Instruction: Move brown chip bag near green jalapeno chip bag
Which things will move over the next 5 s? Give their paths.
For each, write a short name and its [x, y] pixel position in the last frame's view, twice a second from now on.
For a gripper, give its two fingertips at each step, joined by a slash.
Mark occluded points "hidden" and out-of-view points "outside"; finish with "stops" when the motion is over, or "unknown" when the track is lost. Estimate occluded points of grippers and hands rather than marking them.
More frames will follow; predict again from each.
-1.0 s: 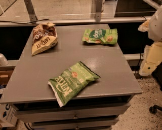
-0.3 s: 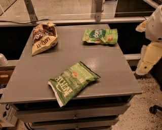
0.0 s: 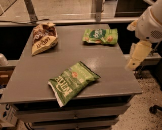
robot gripper: [128, 69]/[128, 28] [110, 62]/[112, 24] [92, 59]/[95, 22] [79, 57]/[84, 21] [79, 57]/[85, 21] [68, 52]/[76, 19] [56, 50]/[65, 19] [47, 51]/[54, 22] [40, 52]/[47, 25] [38, 49]/[43, 31] [38, 46]/[41, 37]

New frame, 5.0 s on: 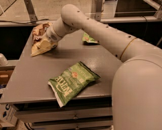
brown chip bag: [44, 39] [45, 38] [48, 35] [51, 31] [50, 36] [42, 46] [39, 55] [39, 63] [39, 66] [39, 67] [38, 68]
robot gripper: [38, 46]/[41, 37] [40, 44]/[44, 36] [43, 36]/[46, 30] [45, 31]/[49, 24] [43, 36]/[47, 28] [35, 47]/[39, 38] [32, 56]/[36, 48] [34, 65]/[37, 57] [36, 70]/[38, 62] [41, 78]/[45, 54] [47, 85]/[51, 46]

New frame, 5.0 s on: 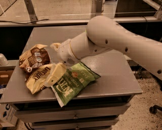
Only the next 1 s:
robot gripper: [47, 85]/[51, 46] [65, 75]/[76, 41] [84, 66]/[100, 35]

